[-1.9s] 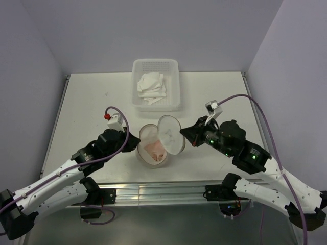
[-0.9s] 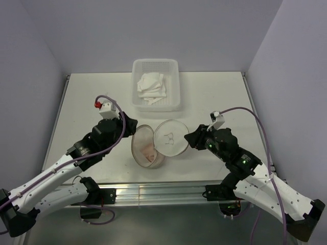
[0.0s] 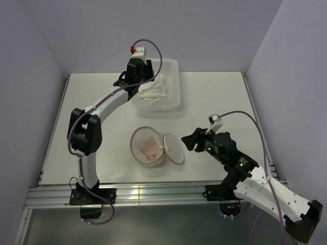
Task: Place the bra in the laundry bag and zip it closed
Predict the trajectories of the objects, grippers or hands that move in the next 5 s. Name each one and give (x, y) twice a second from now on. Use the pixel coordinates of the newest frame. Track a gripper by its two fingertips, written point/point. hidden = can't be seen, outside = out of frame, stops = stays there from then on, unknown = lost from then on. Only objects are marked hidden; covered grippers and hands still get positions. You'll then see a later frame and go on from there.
white bra: (152, 87) (152, 87) (153, 87) (153, 86) (150, 80) (150, 70) (153, 71) (157, 75) (165, 84) (170, 93) (167, 94)
robot's left gripper: (145, 73)/(153, 73) (146, 80)/(156, 81) (150, 85)/(151, 85) (149, 80)/(149, 80) (145, 51)/(145, 51) (144, 39)/(144, 39) (145, 30)/(145, 30) (160, 36)/(160, 36) (160, 44)/(160, 44) (164, 51)/(164, 51) (164, 64)/(165, 65)
robot's right gripper: (182, 138)/(191, 137) (177, 137)/(186, 135) (175, 138)/(184, 136) (174, 137)/(182, 135) (168, 115)/(175, 113) (159, 90)/(171, 81) (158, 79)/(171, 68) (153, 82)/(162, 73) (154, 82)/(162, 72) (155, 76)/(163, 66) (159, 70)/(159, 70)

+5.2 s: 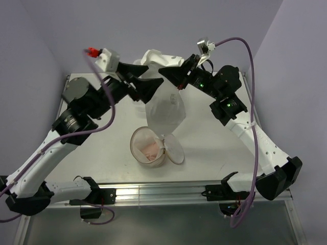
white bra: (164, 93) (167, 89) (167, 92) (171, 107) (168, 108) (165, 105) (165, 101) (157, 108) (151, 114) stops
robot's left gripper: (148, 67)/(162, 78) (142, 101)/(155, 113) (160, 110)/(161, 110) (163, 106)/(163, 106) (158, 93)/(158, 93) (156, 84)/(156, 84) (156, 82)/(156, 82) (153, 73)/(153, 73) (153, 83)/(153, 83) (154, 89)/(154, 89) (152, 94)/(152, 94)
robot's right gripper: (160, 69)/(160, 69) (166, 67)/(166, 67) (165, 69)/(165, 69) (169, 101)/(169, 101) (172, 121)/(172, 111) (172, 125)/(175, 113) (177, 110)/(181, 100) (171, 133)/(180, 116) (174, 107)/(182, 101) (172, 106)/(174, 105) (171, 117)/(173, 113)

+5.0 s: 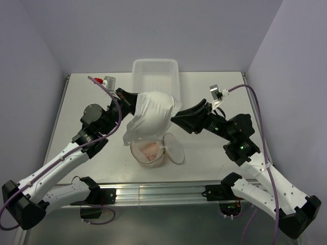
white bra: (152, 116) (155, 123) (165, 126) (163, 125) (159, 123) (158, 125) (156, 123) (156, 121) (152, 118) (151, 117) (155, 123)
robot's left gripper: (152, 94)/(152, 94) (153, 103)/(153, 103) (154, 116)/(154, 116) (155, 116)/(155, 116) (153, 106)/(153, 106) (154, 105)/(154, 105) (153, 104)/(153, 104) (154, 102)/(154, 102) (154, 103)/(154, 103) (152, 106)/(152, 106) (141, 107)/(148, 111)
robot's right gripper: (171, 117)/(173, 113) (178, 111)/(178, 111) (179, 101)/(179, 101) (177, 112)/(183, 108) (181, 127)/(189, 111) (164, 136)/(170, 118) (164, 125)/(175, 109) (161, 124)/(173, 106) (157, 126)/(169, 109) (163, 120)/(165, 116) (168, 114)/(169, 113)

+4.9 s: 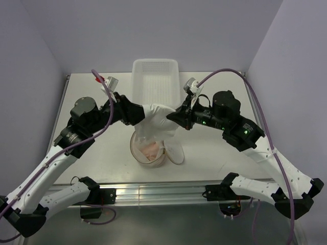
white bra: (155, 124) (157, 118) (157, 124) (157, 131) (155, 135) (153, 137) (155, 138) (155, 139) (150, 143) (148, 149) (146, 145)
robot's left gripper: (145, 107)/(151, 110) (116, 117)/(123, 117) (126, 138)/(134, 137) (132, 141)/(136, 140) (135, 140)/(135, 140) (133, 139)/(133, 139) (129, 141)/(134, 140) (131, 144)/(132, 143) (133, 139)/(133, 139) (132, 137)/(132, 137) (137, 142)/(137, 142)
robot's right gripper: (167, 115)/(168, 115) (171, 112)/(172, 111) (170, 122)/(170, 121) (168, 129)/(168, 128) (162, 132)/(162, 131) (157, 134)/(158, 134) (159, 135)/(159, 134) (159, 135)/(160, 134) (153, 140)/(153, 140) (149, 146)/(149, 146) (144, 136)/(145, 135)

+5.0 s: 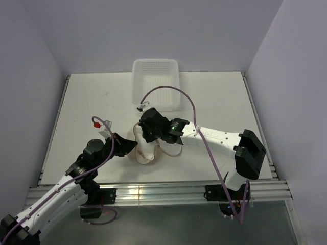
white bra: (146, 145) (146, 145) (144, 143) (143, 142) (143, 142) (143, 142) (144, 142) (162, 137) (158, 144) stops
round mesh laundry bag: (152, 145) (150, 144) (150, 144) (150, 143) (150, 143) (150, 143) (153, 141) (171, 133) (165, 142) (157, 143) (156, 142)
robot's left gripper: (137, 142)/(137, 142) (139, 141)/(139, 141) (136, 138)/(136, 138) (134, 138)/(134, 138) (133, 138)/(133, 138) (134, 139)/(134, 139) (135, 139)/(135, 139) (139, 136)/(139, 136) (144, 137)/(144, 137) (144, 137)/(144, 137) (143, 135)/(143, 135)
robot's right gripper: (144, 136)/(144, 136) (144, 136)/(145, 136) (143, 133)/(158, 129) (167, 137)/(179, 137) (177, 142)/(186, 148) (177, 140)/(182, 145) (184, 135)/(184, 135) (206, 114)/(206, 114) (194, 130)/(194, 130) (165, 123)/(165, 123) (155, 134)/(165, 129)

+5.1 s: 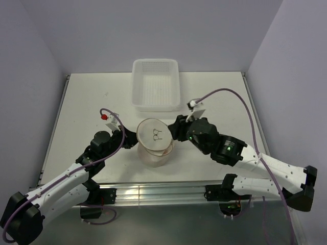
white bra: (156, 144) (156, 144) (156, 144) (155, 142) (157, 138) (158, 135) (160, 132) (161, 132) (162, 130) (163, 128) (163, 127)
round mesh laundry bag: (155, 142) (155, 141) (156, 141) (155, 139) (157, 137) (158, 133) (160, 131) (161, 131) (162, 129) (163, 127) (163, 126)
robot's left gripper: (142, 135)/(142, 135) (144, 132)/(144, 132) (144, 132)/(144, 132) (144, 128)/(144, 128) (139, 116)/(144, 116) (144, 124)/(147, 124) (173, 150)/(176, 151) (177, 145)/(181, 145) (174, 144)/(179, 142) (172, 143)/(175, 142) (169, 144)/(175, 142)
robot's right gripper: (168, 126)/(176, 124) (170, 128)/(179, 129) (168, 130)/(174, 132) (171, 134)/(171, 134) (174, 135)/(174, 135) (175, 132)/(175, 132) (176, 130)/(176, 130) (178, 131)/(178, 131) stops

